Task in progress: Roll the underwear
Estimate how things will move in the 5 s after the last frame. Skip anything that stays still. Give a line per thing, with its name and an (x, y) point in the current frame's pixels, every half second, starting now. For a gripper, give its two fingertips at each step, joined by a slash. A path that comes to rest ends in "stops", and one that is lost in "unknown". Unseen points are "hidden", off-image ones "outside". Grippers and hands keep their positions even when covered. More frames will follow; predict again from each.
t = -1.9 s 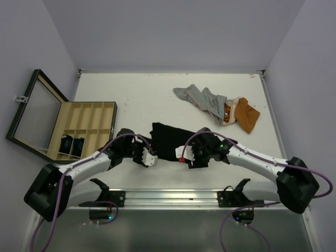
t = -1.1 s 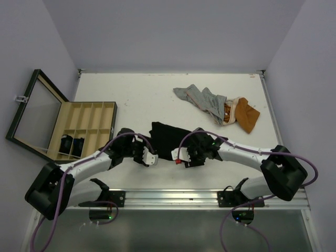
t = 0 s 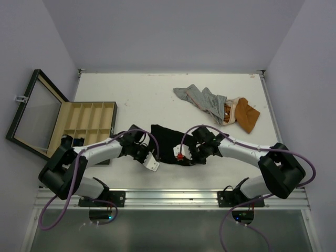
black underwear: (174, 146) (176, 150) (177, 151) (179, 143) (178, 134) (179, 131) (179, 131) (181, 131) (177, 133) (172, 136) (168, 138)
robot's left gripper: (152, 158)/(152, 158) (153, 161)/(153, 161) (157, 157)/(157, 157) (164, 140)/(164, 140) (167, 124)/(166, 130) (157, 95)/(161, 109) (149, 134)/(157, 145) (159, 129)/(169, 138) (157, 113)/(167, 120) (147, 109)/(158, 117) (154, 126)/(160, 131)
robot's right gripper: (190, 164)/(190, 164) (193, 165)/(193, 164) (194, 167)/(194, 167) (197, 158)/(197, 157) (200, 140)/(200, 140) (200, 137)/(202, 137) (197, 118)/(199, 117) (194, 129)/(195, 129) (177, 152)/(178, 151) (182, 140)/(182, 140) (178, 150)/(178, 150)

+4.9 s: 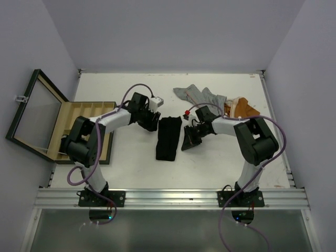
robot's left gripper: (150, 125)/(157, 129) (158, 120)/(166, 126) (161, 103)/(169, 111) (171, 117)/(178, 126) (173, 118)/(178, 124) (175, 120)/(179, 125) (177, 124)/(177, 124) (180, 122)/(180, 122) (183, 127)/(183, 127) (182, 126)/(185, 130) (187, 106)/(193, 114)
robot's right gripper: (182, 149)/(182, 149) (166, 153)/(166, 153) (183, 130)/(184, 130) (183, 131)/(184, 131) (183, 127)/(184, 127) (184, 128)/(185, 128) (184, 128)/(185, 128) (184, 128)/(185, 128) (184, 128)/(184, 128) (186, 127)/(186, 128) (189, 123)/(190, 123)

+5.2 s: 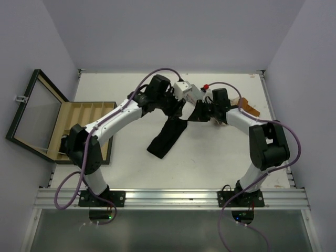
robot's left gripper: (177, 109)/(182, 115) (157, 135)/(160, 140) (160, 140)/(163, 146) (160, 143)/(164, 149) (161, 145)/(164, 149) (163, 145)/(163, 145) (166, 148)/(166, 148) (166, 148)/(169, 153) (165, 146)/(172, 155) (163, 145)/(170, 154) (162, 141)/(170, 153)
robot's right gripper: (188, 120)/(189, 120) (177, 140)/(177, 140) (169, 148)/(169, 148) (168, 151)/(169, 151) (168, 150)/(168, 150) (168, 150)/(168, 150) (168, 150)/(168, 150) (171, 147)/(171, 147) (179, 125)/(179, 125) (167, 131)/(167, 131) (167, 128)/(167, 128)

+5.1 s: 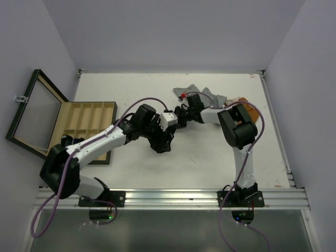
robot's left gripper: (162, 136)/(170, 149) (161, 132)/(163, 135) (166, 143)/(167, 143) (168, 148)/(169, 148) stops
robot's right gripper: (166, 127)/(166, 127) (166, 130)/(166, 130) (166, 132)/(166, 133) (164, 126)/(165, 126) (164, 128)/(164, 128) (160, 127)/(160, 127) (160, 118)/(160, 118) (159, 111)/(160, 111) (156, 124)/(157, 125) (152, 124)/(157, 131) (153, 115)/(157, 123)

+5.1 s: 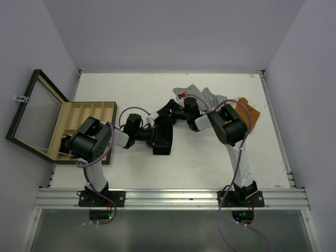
robot's left gripper: (167, 145)/(169, 146) (167, 144)/(169, 145) (171, 132)/(173, 134) (165, 129)/(168, 132) (153, 121)/(156, 125) (157, 135)/(158, 141) (166, 148)/(165, 153) (167, 157)/(164, 166) (169, 156)/(168, 160) (169, 159)/(169, 159) (169, 156)/(169, 156)
robot's right gripper: (154, 114)/(158, 120) (156, 113)/(158, 116) (158, 101)/(159, 104) (162, 116)/(163, 117) (170, 141)/(171, 142) (167, 129)/(168, 130) (167, 151)/(168, 151) (168, 151)/(169, 151) (168, 151)/(169, 152) (171, 137)/(176, 138) (188, 129)/(191, 123)

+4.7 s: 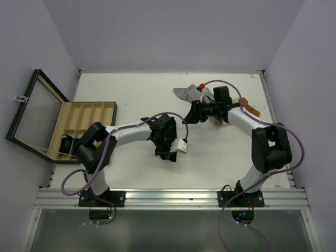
black underwear: (166, 138) (167, 138) (165, 138) (162, 138) (158, 138) (153, 139) (151, 138) (150, 137) (151, 136) (154, 135) (155, 137)
robot's left gripper: (168, 158)/(168, 158) (169, 155)/(169, 155) (168, 155)/(168, 155) (166, 155)/(166, 155) (163, 156)/(163, 156) (157, 143)/(157, 144) (137, 126)/(138, 132) (145, 148)/(143, 156) (149, 149)/(147, 155) (152, 151)/(152, 151) (157, 147)/(157, 147)
robot's right gripper: (182, 123)/(187, 121) (187, 143)/(189, 134) (174, 160)/(174, 148) (167, 159)/(166, 148) (165, 157)/(165, 156) (157, 156)/(157, 156) (152, 153)/(153, 153) (153, 152)/(153, 152) (153, 152)/(153, 152) (157, 147)/(160, 147) (173, 132)/(178, 128)

